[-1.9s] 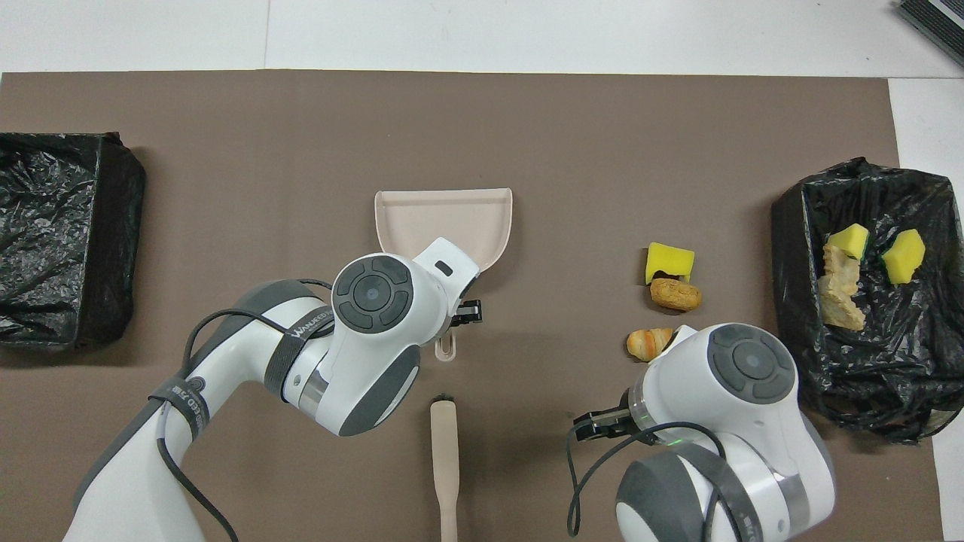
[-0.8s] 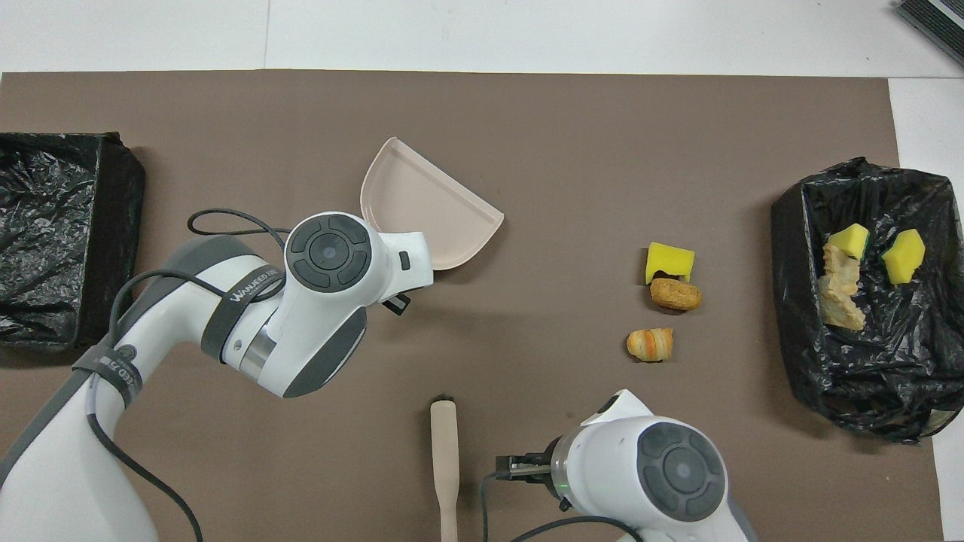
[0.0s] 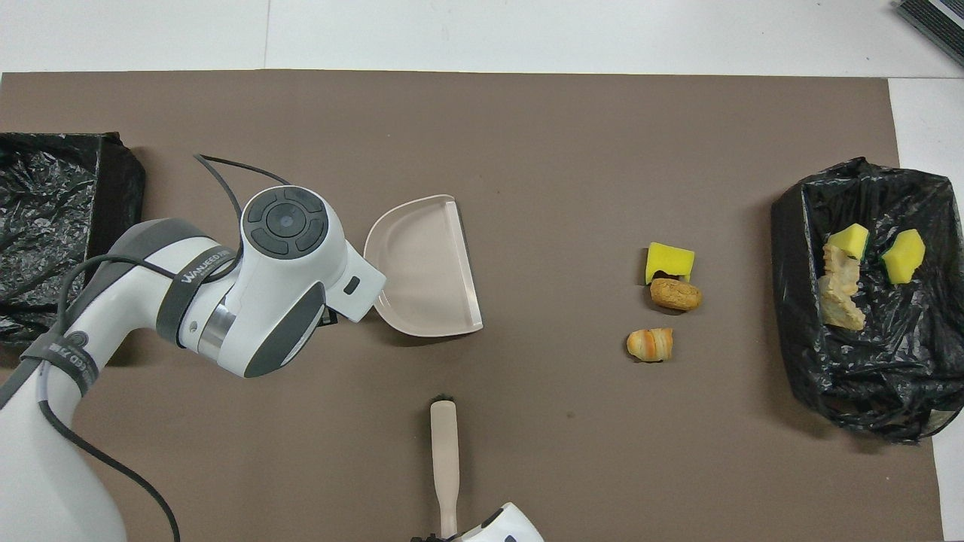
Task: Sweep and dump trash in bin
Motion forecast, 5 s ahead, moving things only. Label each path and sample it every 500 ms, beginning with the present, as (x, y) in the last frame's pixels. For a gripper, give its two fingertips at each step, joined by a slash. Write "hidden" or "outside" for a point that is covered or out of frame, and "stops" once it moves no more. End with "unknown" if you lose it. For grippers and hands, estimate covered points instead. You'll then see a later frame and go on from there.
beige dustpan: (410, 271) (410, 285) (413, 293) (412, 294) (411, 295) (415, 313) (429, 340) (440, 351) stops
beige hand brush: (446, 482) (446, 482) (457, 483) (505, 435) (569, 388) (657, 341) (722, 313) (729, 310) (714, 309) (625, 343) (564, 369)
yellow sponge piece: (669, 262) (669, 262) (669, 262) (669, 262) (669, 262) (669, 262) (669, 262) (669, 262) (675, 256) (593, 285) (525, 310)
brown bread nugget: (675, 294) (675, 294) (675, 294) (675, 294) (675, 294) (675, 294) (675, 294) (675, 294) (670, 295) (589, 318) (525, 346)
striped croissant piece: (649, 345) (649, 345) (649, 345) (649, 345) (649, 345) (649, 345) (649, 345) (649, 345) (649, 345) (623, 368) hidden
robot's left gripper: (325, 292)/(324, 273) (328, 294)/(328, 275) (328, 305)/(329, 278) (328, 313)/(328, 286) (327, 306)/(327, 287) (328, 335)/(329, 314) (359, 366)/(356, 346) (361, 368)/(359, 348) (361, 370)/(359, 350) (362, 374)/(359, 354) (365, 378)/(361, 358)
robot's right gripper: outside/(433, 540) (463, 540)/(442, 540) (465, 538)/(449, 538) (540, 465)/(523, 466) (623, 410)/(605, 410) (732, 365)/(714, 367) (754, 359)/(737, 361) (741, 349)/(725, 352) (711, 361)/(695, 364) (639, 390)/(623, 392) (576, 417)/(560, 419)

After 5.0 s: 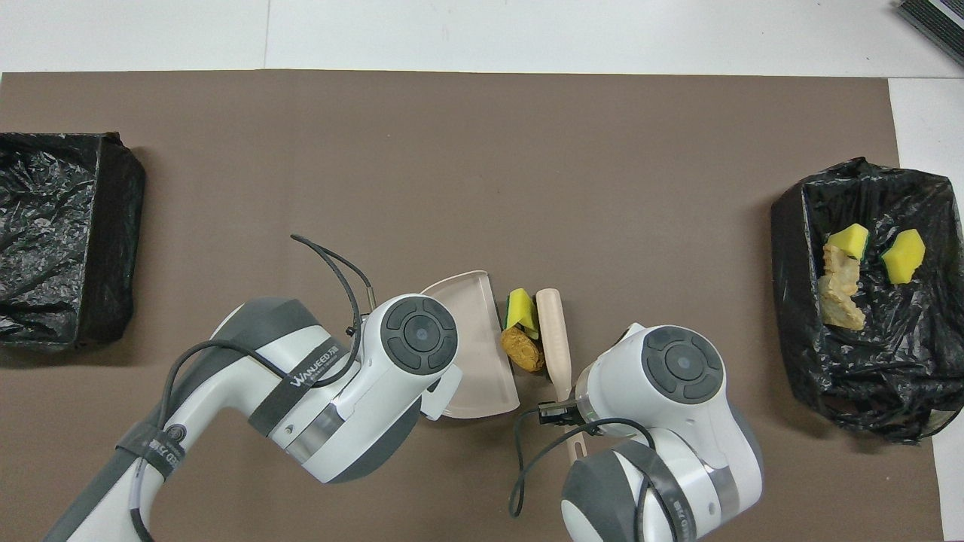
beige dustpan: (441, 354) (441, 354) (445, 353) (458, 372) (470, 389) (470, 390) (464, 389) (452, 378) (428, 345) (302, 291) (105, 234)
beige hand brush: (560, 370) (534, 381) (618, 353) (684, 378) (677, 398) (619, 405) (550, 420) (550, 414) (620, 383) (662, 367) (648, 371)
yellow sponge piece: (521, 312) (483, 315) (483, 310) (498, 327) (513, 348) (503, 349) (475, 345) (458, 337) (430, 313) (301, 262) (102, 209)
brown bread nugget: (521, 348) (484, 358) (484, 355) (498, 372) (512, 395) (506, 402) (485, 416) (470, 407) (441, 371) (320, 323) (132, 275)
striped croissant piece: hidden hidden (618, 376) (618, 376) (615, 375) (581, 376) (507, 383) (485, 376) (457, 345) (337, 293) (147, 240)
robot's left gripper: (365, 378)/(361, 358) (365, 377)/(361, 357) (368, 375)/(364, 355) (379, 389)/(377, 369) (395, 408)/(393, 388) (392, 409)/(390, 388) (386, 408)/(384, 388) (366, 391)/(365, 371) (327, 351)/(325, 331) (160, 306)/(155, 284) outside
robot's right gripper: (573, 418)/(557, 419) (550, 431)/(534, 433) (633, 400)/(617, 402) (716, 418)/(699, 418) (692, 449)/(675, 448) (618, 451)/(602, 451) (555, 470)/(541, 472) (574, 463)/(560, 465) (663, 422)/(648, 424) (731, 402)/(715, 404) (646, 423)/(630, 425)

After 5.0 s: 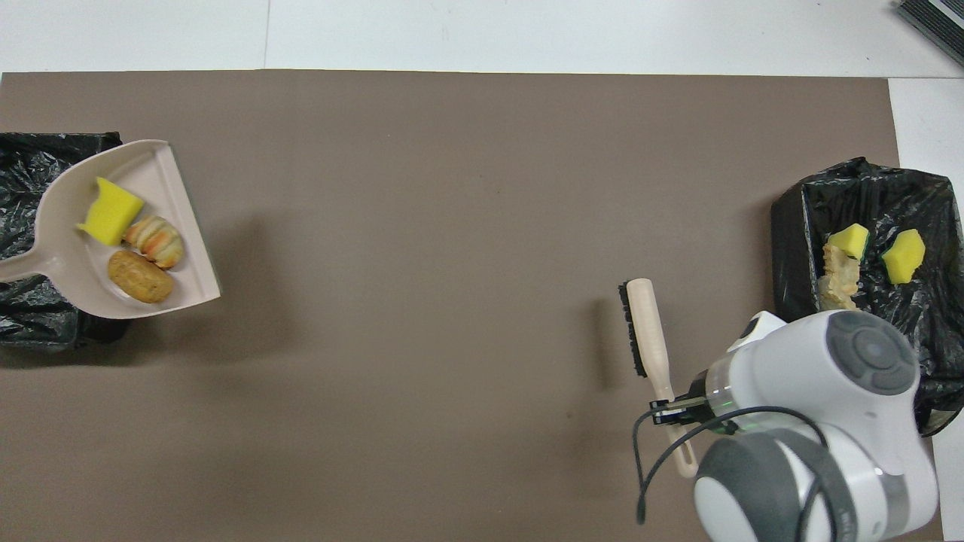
beige dustpan: (113, 235) (27, 223) (4, 218) hidden hidden hidden (285, 249) (426, 253) (456, 259) (472, 262) (471, 262)
beige hand brush: (655, 367) (582, 402) (498, 448) (482, 459) stops
yellow sponge piece: (110, 211) (28, 194) hidden (29, 202) (29, 202) hidden hidden (29, 202) stops
brown bread nugget: (140, 275) (47, 271) hidden (59, 303) (53, 309) hidden hidden (51, 312) stops
striped croissant piece: (155, 241) (63, 232) hidden (68, 257) (67, 259) hidden hidden (66, 259) stops
robot's left gripper: outside outside outside outside outside outside (298, 319)/(283, 303) (436, 331)/(416, 327) (479, 324)/(460, 323) (478, 326)/(455, 324) (460, 319)/(399, 318)
robot's right gripper: (661, 419)/(644, 421) (537, 486)/(519, 487) (494, 512)/(478, 514) (498, 506)/(461, 511) (529, 470)/(464, 473) (594, 396)/(528, 397) (707, 322)/(643, 332) (813, 295)/(746, 300) (879, 297)/(806, 306) (924, 292)/(845, 300) (961, 272)/(878, 276)

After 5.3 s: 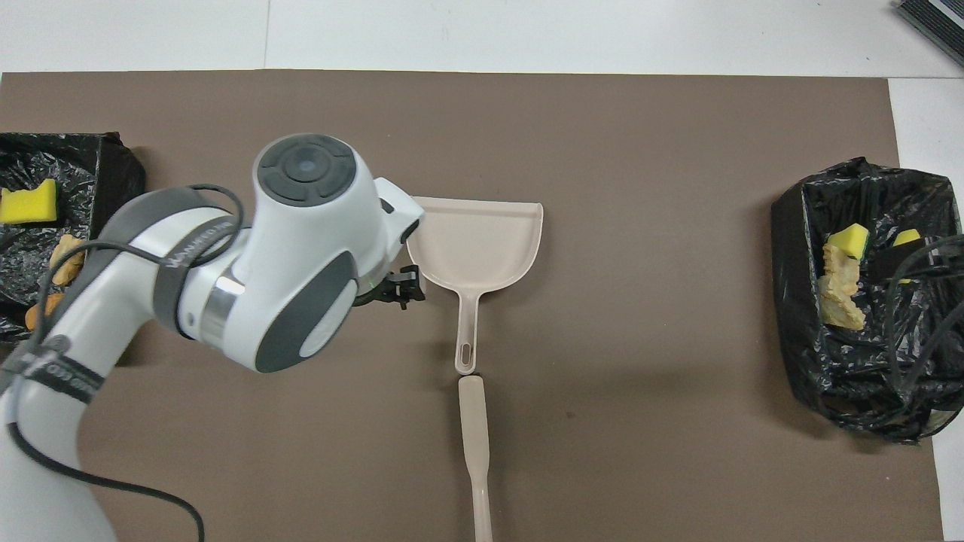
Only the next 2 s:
robot's left gripper: (387, 296)/(321, 301) (236, 283)/(160, 278) (170, 273)/(85, 260) (146, 278)/(60, 263) (130, 273)/(43, 255)

